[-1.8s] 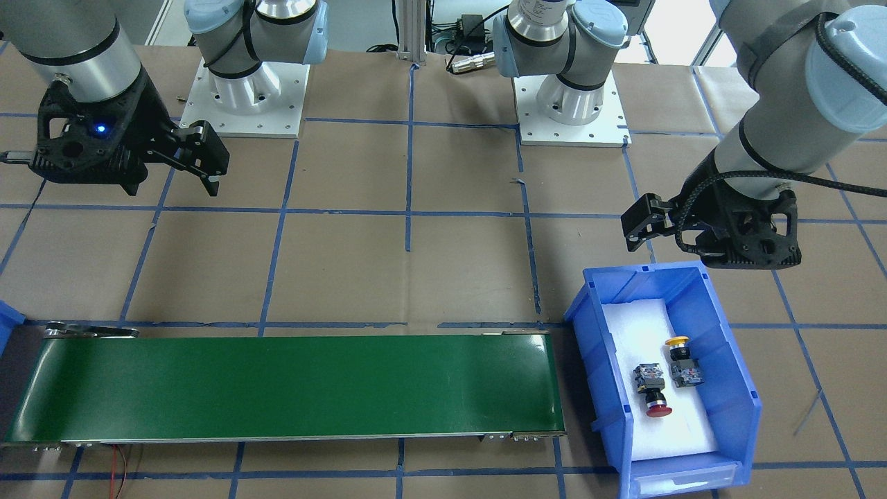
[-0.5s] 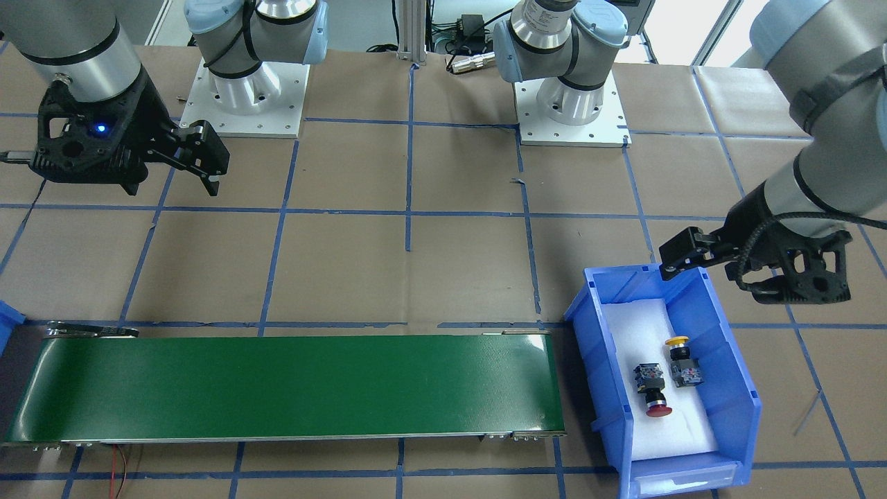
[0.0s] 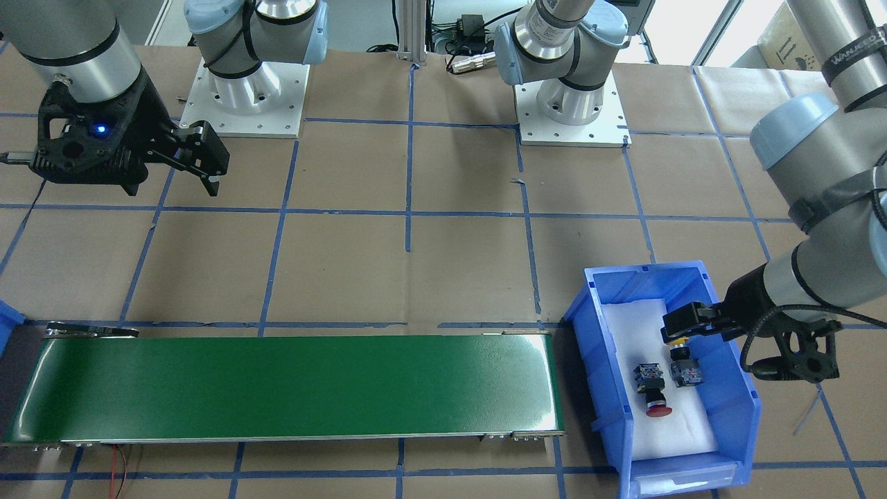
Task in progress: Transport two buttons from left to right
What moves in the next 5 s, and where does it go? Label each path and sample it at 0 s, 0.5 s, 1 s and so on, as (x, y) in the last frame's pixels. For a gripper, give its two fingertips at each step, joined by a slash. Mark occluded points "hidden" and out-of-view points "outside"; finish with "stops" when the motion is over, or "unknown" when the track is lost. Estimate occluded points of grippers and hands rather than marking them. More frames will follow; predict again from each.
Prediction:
red push button: (651, 390) (651, 390) (651, 390) (651, 390) (651, 390) (652, 389) (662, 386) (671, 382) (679, 378) (650, 355) (620, 332)
robot's left gripper: (720, 333)/(666, 335) (693, 374)/(648, 376) (665, 385)/(630, 386) (660, 390)/(626, 391) (667, 391)/(629, 391) (667, 393)/(629, 393) (662, 395)/(628, 395) (673, 396)/(651, 396) (694, 374)/(670, 375) (700, 331)/(674, 332) (623, 334)/(596, 336)

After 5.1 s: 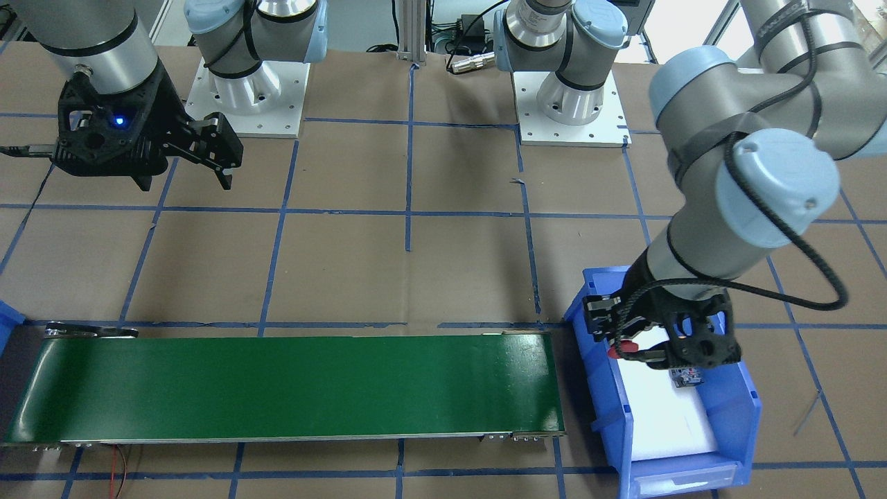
red push button: (615, 328) (528, 376) (512, 390) (504, 400) (494, 403) (484, 403) (473, 403) (464, 403) (454, 403) (444, 403) (434, 403)
robot's left gripper: (609, 339)/(582, 341) (540, 381)/(514, 384) (523, 394)/(492, 397) (556, 392)/(496, 398) (657, 382)/(591, 378) (741, 367)/(674, 347) (749, 369)/(689, 333) (746, 370)/(689, 330) (729, 353)/(674, 315) (713, 351)/(670, 304) (712, 369)/(676, 319)

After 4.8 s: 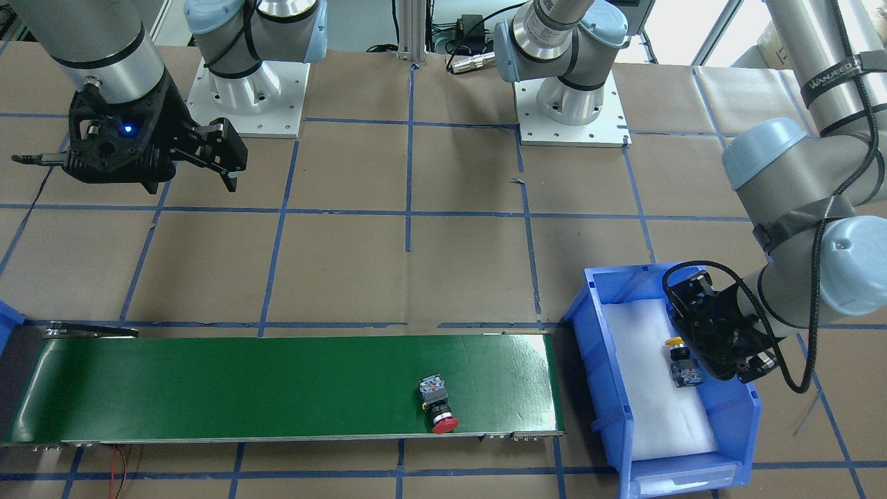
red push button: (438, 403) (427, 403) (416, 404) (406, 404) (397, 405) (388, 405) (378, 405) (368, 405) (356, 405) (346, 405) (336, 406)
robot's left gripper: (712, 362)/(674, 313) (711, 379)/(676, 327) (703, 387)/(674, 334) (692, 387)/(667, 335) (689, 389)/(666, 338) (691, 390)/(668, 339) (689, 392)/(667, 341) (684, 386)/(668, 350) (683, 381)/(672, 357) (694, 381)/(683, 357) (688, 377)/(675, 353)
robot's right gripper: (234, 189)/(163, 191) (235, 192)/(165, 194) (237, 196)/(166, 198) (236, 200)/(166, 202) (232, 213)/(161, 214) (232, 215)/(161, 216) (234, 215)/(164, 216) (235, 215)/(165, 217) (238, 244)/(169, 246) (242, 293)/(175, 293) (247, 336)/(181, 337)

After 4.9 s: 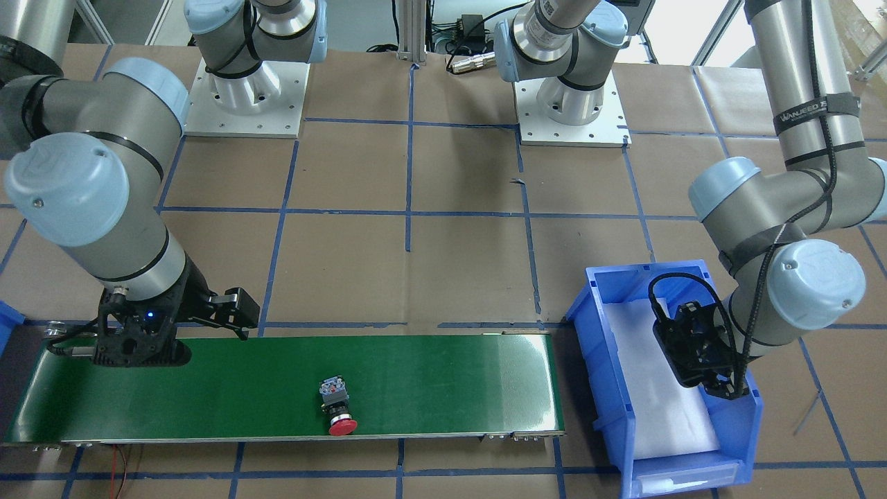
red push button: (337, 406) (327, 406) (318, 406) (308, 406) (297, 407) (289, 408) (283, 408) (204, 399) (91, 386) (1, 376) hidden
robot's left gripper: (690, 378)/(678, 353) (665, 367)/(650, 342) (658, 340)/(641, 315) (622, 342)/(606, 317) (576, 368)/(560, 344) (544, 387)/(529, 362) (527, 403)/(513, 378) (525, 406)/(510, 380) (538, 413)/(512, 370) (593, 412)/(554, 360) (674, 417)/(622, 366)
robot's right gripper: (246, 331)/(180, 332) (271, 364)/(207, 368) (294, 371)/(232, 373) (305, 378)/(244, 382) (308, 383)/(247, 387) (310, 394)/(250, 398) (302, 399)/(261, 402) (268, 398)/(240, 402) (132, 387)/(100, 394) outside outside

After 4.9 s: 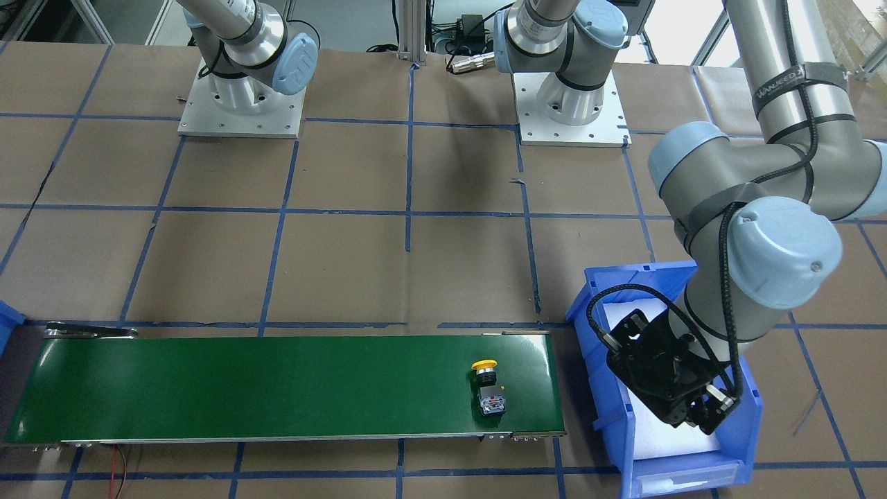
yellow push button: (488, 387) (479, 387) (471, 388) (463, 388) (454, 388) (444, 388) (433, 388) (424, 388) (414, 389) (404, 389) (394, 390)
robot's left gripper: (668, 419)/(617, 366) (706, 363)/(653, 314) (693, 276)/(645, 228) (661, 235)/(617, 191) (655, 233)/(598, 207) (645, 217)/(587, 218) (636, 214)/(579, 221) (656, 210)/(597, 219) (655, 210)/(597, 219) (654, 206)/(595, 215) (650, 193)/(593, 202)
robot's right gripper: outside outside outside outside outside outside outside outside outside outside (136, 440)/(53, 473)

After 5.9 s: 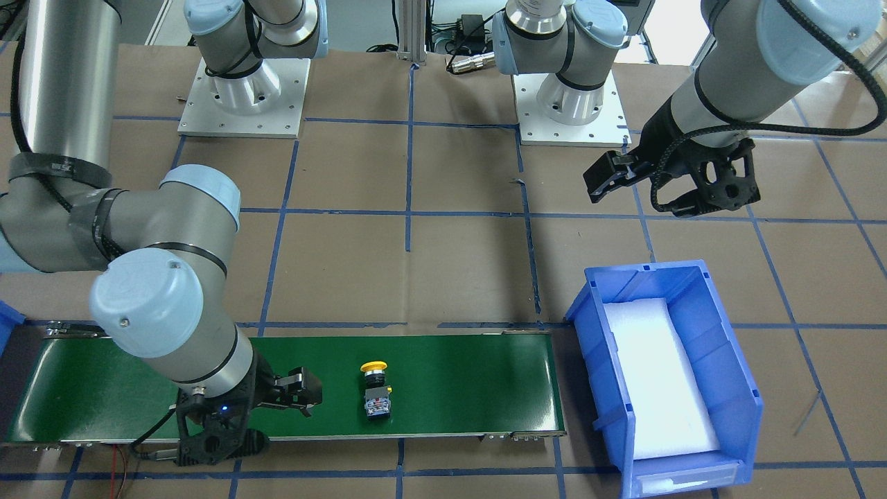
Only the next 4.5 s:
yellow push button: (376, 390) (366, 390) (357, 391) (347, 391) (338, 390) (323, 389) (228, 380) (134, 371) hidden hidden
robot's left gripper: (649, 186)/(592, 198) (699, 194)/(637, 211) stops
robot's right gripper: (305, 412)/(240, 424) (347, 391)/(285, 401) (364, 380)/(303, 388) (364, 386)/(305, 394) (359, 401)/(304, 408) (340, 411)/(297, 417) (310, 414)/(283, 418) (176, 404)/(146, 410) (27, 359)/outside outside

